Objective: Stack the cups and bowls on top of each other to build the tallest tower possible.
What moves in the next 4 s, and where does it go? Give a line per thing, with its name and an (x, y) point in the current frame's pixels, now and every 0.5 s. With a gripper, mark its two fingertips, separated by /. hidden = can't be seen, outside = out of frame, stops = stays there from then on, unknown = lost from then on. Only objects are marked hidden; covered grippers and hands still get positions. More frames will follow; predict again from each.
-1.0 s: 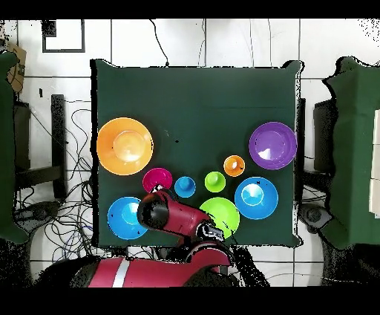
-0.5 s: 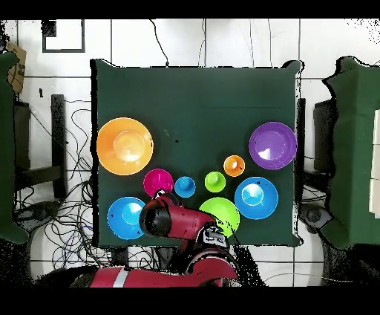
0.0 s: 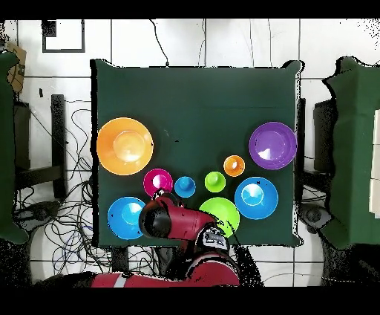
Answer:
small pink bowl: (158, 183) (158, 183) (158, 183) (159, 186) (162, 192) (162, 192) (161, 184) stops
gripper: (170, 191)/(178, 197) (168, 189)/(177, 196) (164, 190)/(173, 196) (170, 191)/(179, 198) (171, 194)/(180, 200) (169, 195)/(177, 201) (168, 187)/(176, 193) (168, 181)/(177, 188) (167, 182)/(176, 188)

